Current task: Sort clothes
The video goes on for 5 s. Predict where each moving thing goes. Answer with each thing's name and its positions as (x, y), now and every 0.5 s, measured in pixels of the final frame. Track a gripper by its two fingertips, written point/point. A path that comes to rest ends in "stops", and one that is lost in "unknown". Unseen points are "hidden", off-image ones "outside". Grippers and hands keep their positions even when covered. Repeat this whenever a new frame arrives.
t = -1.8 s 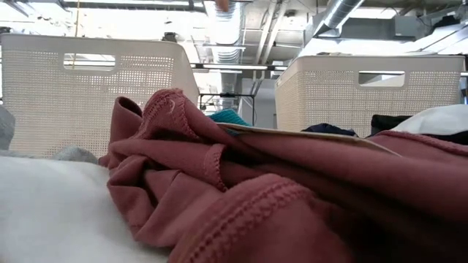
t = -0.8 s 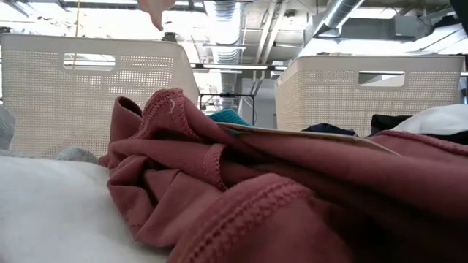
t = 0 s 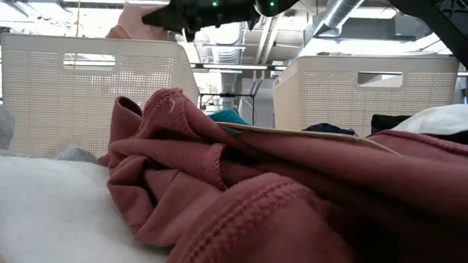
pale pink underwear: (137, 35) (149, 58) (162, 44) (165, 57) hidden hidden hidden hidden hidden hidden hidden
maroon underwear: (282, 190) (282, 190) (282, 190) (282, 190) (282, 190) (282, 190) (282, 190) (282, 190) (282, 190) (282, 193) (267, 167)
white socks: (73, 212) (73, 212) (73, 212) (73, 212) (73, 212) (73, 212) (73, 212) (73, 212) (73, 212) (75, 211) (111, 168)
robot's right gripper: (142, 19)/(143, 20) (146, 28)/(149, 35) outside/(164, 7) (165, 18)/(167, 32) (177, 47)/(180, 54) (187, 1)/(183, 18) outside outside outside/(376, 50) outside/(351, 205) (389, 178)/(383, 178)

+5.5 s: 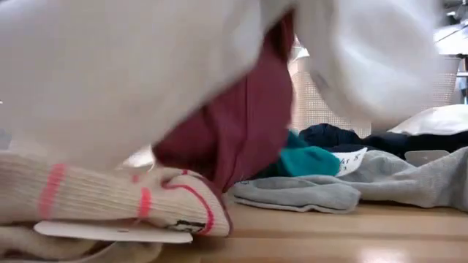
maroon underwear: (230, 99) (241, 77) (267, 69) (245, 152) (245, 154) (230, 110) (232, 58) (247, 42) (234, 33) (225, 30) (183, 13)
white socks: (197, 62) (314, 99) (325, 135) (285, 172) (285, 172) (287, 166) (283, 165) (274, 172) stops
robot's left gripper: outside (3, 31)/outside (2, 30)/outside (2, 29)/outside (1, 26)/outside (1, 23)/outside (60, 15)/outside outside outside outside outside
robot's right gripper: outside outside (291, 7)/(263, 28) (285, 24)/(251, 41) (259, 55)/(224, 70) (251, 69)/(248, 70) outside outside outside outside outside

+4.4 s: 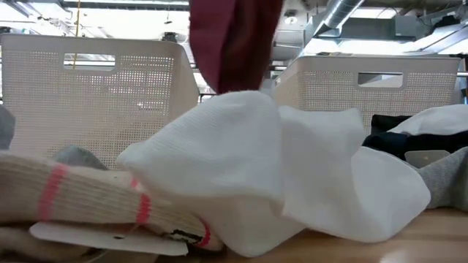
maroon underwear: (234, 33) (191, 16) (158, 23) (127, 40) (118, 74) hidden hidden hidden hidden hidden hidden
robot's left gripper: outside outside outside (145, 20)/(145, 20) (134, 73)/(134, 73) (124, 85)/(125, 82) (136, 50)/(138, 44) outside outside outside outside

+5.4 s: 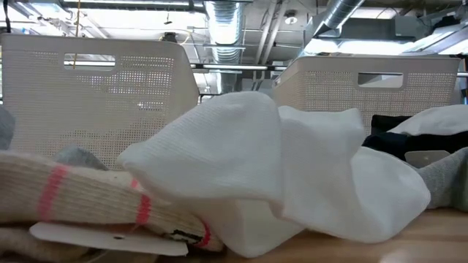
red underwear: hidden hidden hidden (458, 79) (400, 35) (366, 9) hidden hidden hidden hidden hidden

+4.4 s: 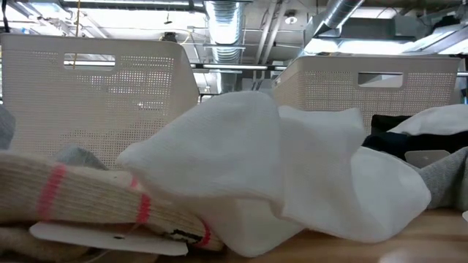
red underwear: hidden hidden (132, 1) (122, 7) (114, 16) (116, 42) (117, 64) hidden hidden hidden hidden
robot's left gripper: outside outside outside outside (120, 10)/(120, 10) (120, 47)/(120, 47) (127, 85)/(127, 85) (131, 103)/(131, 103) (130, 104)/(135, 101) (142, 53)/(146, 47) outside

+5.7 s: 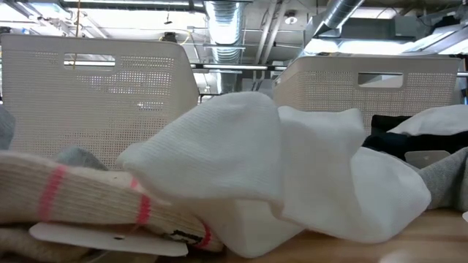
gray garment: (4, 135) (4, 135) (4, 135) (4, 135) (4, 135) (4, 135) (5, 135) (10, 138) (13, 146) (6, 155) (49, 107)
robot's left gripper: outside outside outside outside outside outside outside outside (7, 118)/outside outside (56, 23)/(55, 23)
robot's right gripper: outside outside outside outside outside outside outside outside/(349, 31) outside/(324, 8) outside/(319, 7) outside

